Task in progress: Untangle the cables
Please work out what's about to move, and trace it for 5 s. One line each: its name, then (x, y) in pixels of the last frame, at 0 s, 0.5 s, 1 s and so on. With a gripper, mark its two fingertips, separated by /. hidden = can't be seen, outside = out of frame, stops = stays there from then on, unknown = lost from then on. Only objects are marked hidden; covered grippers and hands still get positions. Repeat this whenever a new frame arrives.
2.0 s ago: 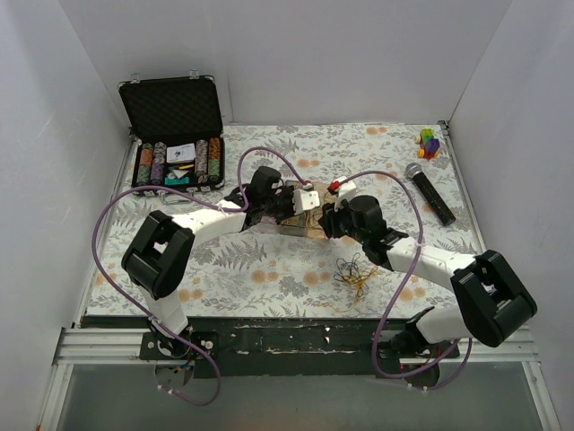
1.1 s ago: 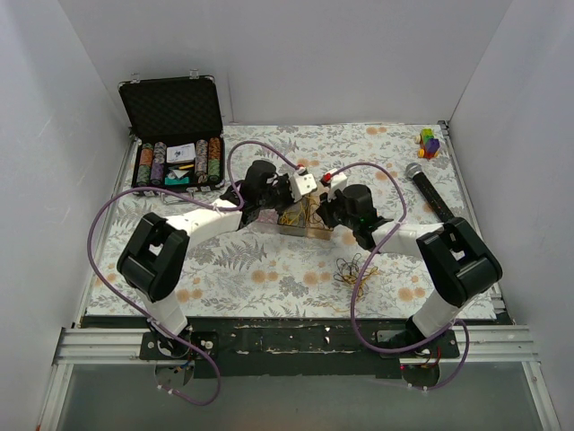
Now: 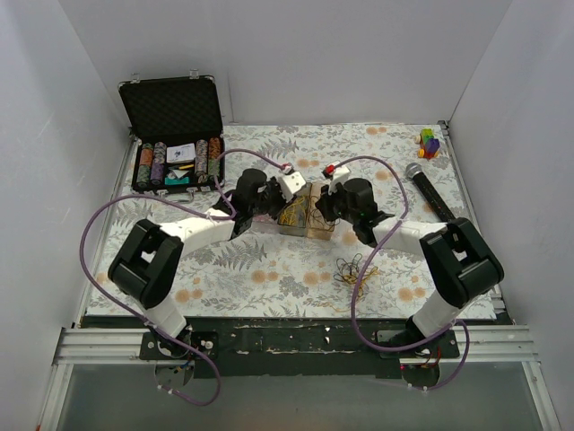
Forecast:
thin black cable: (351, 270) (351, 270) (351, 270) (351, 270) (351, 270) (352, 270) (354, 267) (348, 256) (342, 246) (344, 233) (342, 214)
thin yellow cable: (356, 284) (356, 284) (356, 284) (356, 284) (356, 284) (356, 284) (356, 282) (347, 268) (339, 257) (338, 259) (336, 239)
robot's left gripper: (291, 197)/(294, 202) (295, 186)/(302, 197) (291, 168)/(309, 194) (335, 240)/(334, 276) (359, 238)/(362, 266) (361, 253)/(363, 271) (357, 260)/(357, 262) (353, 233)/(353, 235) (347, 232)/(347, 234) (352, 212)/(353, 215) (346, 189)/(347, 192)
robot's right gripper: (316, 203)/(316, 203) (317, 197)/(320, 195) (348, 192)/(351, 191) (365, 224)/(372, 225) (374, 226)/(381, 227) (378, 225)/(385, 226) (375, 228)/(382, 229) (365, 235)/(371, 236) (350, 234)/(358, 234) (348, 249)/(357, 249) (347, 252)/(355, 252)

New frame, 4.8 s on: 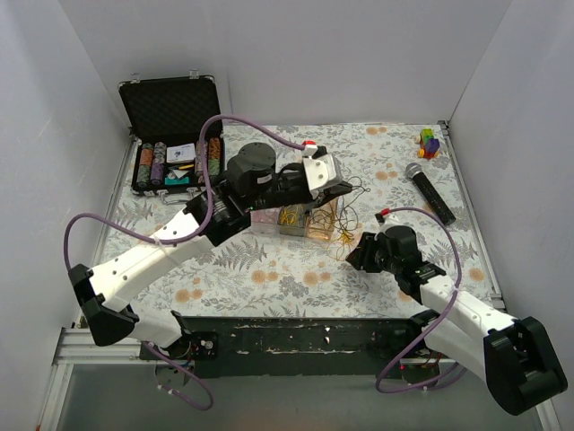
thin black cable: (348, 208) (332, 226) (334, 223) (332, 224) (327, 222) (325, 222) (326, 212) (326, 209) (326, 209) (330, 199) (334, 190)
thin yellow cable: (341, 232) (327, 254) (329, 249) (328, 251) (327, 247) (326, 244) (325, 235) (322, 232) (320, 234) (320, 231) (323, 238)
robot's left gripper: (352, 187)/(353, 190) (339, 204)/(339, 206) (338, 204)/(339, 206) (336, 206)/(336, 208) (318, 197)/(319, 199) (319, 195)/(320, 197) (323, 185)/(324, 188) (327, 185)/(328, 188) (328, 188)/(329, 190) (337, 176)/(338, 178) (339, 135)/(340, 138)
robot's right gripper: (347, 256)/(355, 257) (346, 243)/(355, 241) (341, 247)/(349, 244) (339, 253)/(348, 251) (347, 243)/(359, 240) (337, 252)/(347, 248) (333, 259)/(343, 256) (330, 250)/(337, 248) (322, 246)/(329, 245) (320, 249)/(320, 249) (328, 254)/(328, 254)

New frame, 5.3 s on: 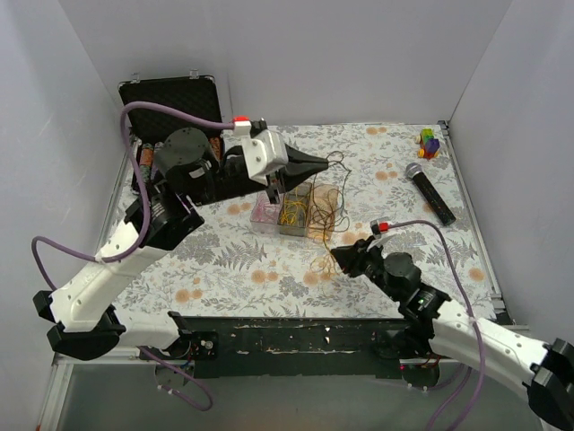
thin black cable: (333, 193) (334, 201) (336, 202) (334, 199) (332, 182) (321, 146) (289, 99) (250, 156) (221, 204) (211, 233) (203, 246)
thin yellow cable: (323, 254) (321, 259) (322, 251) (320, 255) (326, 256) (331, 257) (334, 257) (337, 257) stops
robot's left gripper: (329, 160)/(330, 163) (334, 174)/(335, 177) (334, 174)/(335, 177) (337, 174)/(338, 176) (337, 162)/(338, 166) (321, 110)/(322, 113) (250, 7)/(254, 10) outside (285, 44)/(291, 49) (278, 112)/(300, 135) (221, 188)/(242, 206)
robot's right gripper: (332, 249)/(336, 248) (330, 260)/(336, 256) (326, 262)/(333, 257) (319, 255)/(324, 250) (322, 248)/(322, 248) (333, 260)/(333, 260) (337, 272)/(337, 272) (340, 276)/(340, 276) stops

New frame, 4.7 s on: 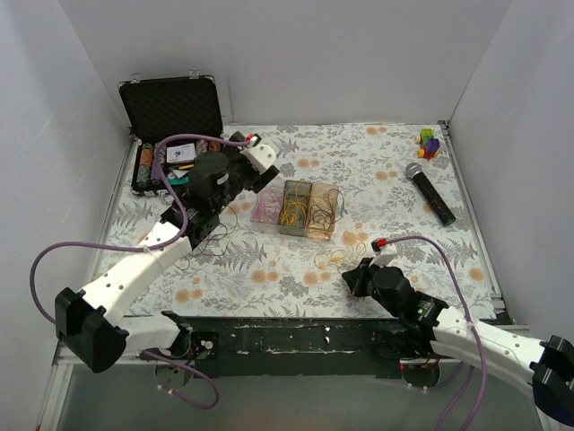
thin black cable: (208, 242) (201, 248) (197, 251) (198, 251) (204, 245) (204, 246) (203, 247) (205, 248) (216, 240) (274, 179) (300, 159)
robot's left gripper: (250, 143)/(271, 162) (215, 199)/(238, 219) (208, 222)/(227, 244) (217, 238)/(222, 244) (226, 221)/(227, 223) (219, 205)/(234, 227) (208, 220)/(221, 244) (217, 232)/(220, 239) (232, 221)/(232, 223) (279, 134)/(280, 136) (322, 80)/(323, 84)

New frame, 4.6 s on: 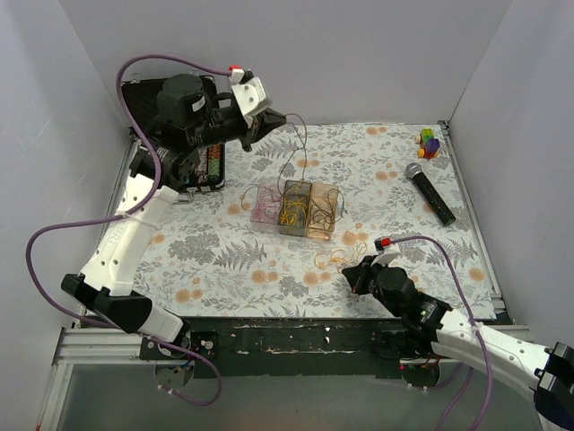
thin black cable: (287, 165) (304, 158) (320, 150) (337, 147) (341, 156) (344, 157) (342, 166) (333, 182) (327, 195) (326, 201) (326, 203)
thin yellow cable: (341, 257) (341, 257) (341, 257) (342, 257) (343, 257) (343, 257) (343, 257) (343, 257) (343, 257) (338, 260) (331, 266)
robot's left gripper: (287, 119)/(288, 122) (327, 80)/(328, 83) (340, 84)/(341, 87) (341, 90)/(343, 94) (340, 115)/(341, 117) (346, 104)/(348, 107) (351, 135)/(352, 137) (322, 151)/(324, 153) (301, 167)/(303, 169) (299, 176)/(300, 178) (297, 179)/(298, 181)
robot's right gripper: (343, 270)/(343, 270) (344, 269)/(344, 269) (345, 269)/(345, 269) (346, 269)/(346, 269) (347, 267)/(347, 267) (347, 267)/(347, 267) (348, 267)/(348, 267) (350, 268)/(350, 268) (350, 270)/(350, 270) (346, 266)/(347, 266) (332, 244)/(340, 242)

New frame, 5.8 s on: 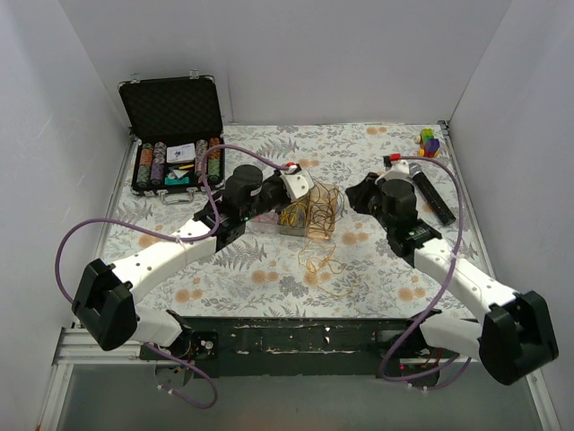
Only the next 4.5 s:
robot's left gripper: (303, 184)/(304, 186) (308, 178)/(309, 180) (318, 172)/(319, 174) (326, 185)/(327, 187) (310, 203)/(311, 205) (317, 212)/(317, 213) (319, 218)/(319, 220) (317, 203)/(322, 222) (291, 142)/(313, 174) (228, 166)/(254, 181)
robot's right gripper: (347, 189)/(349, 190) (327, 208)/(328, 209) (320, 219)/(325, 220) (323, 211)/(334, 212) (338, 216)/(346, 217) (350, 219)/(361, 222) (342, 213)/(351, 216) (338, 213)/(344, 215) (340, 211)/(353, 213) (315, 261)/(335, 255)

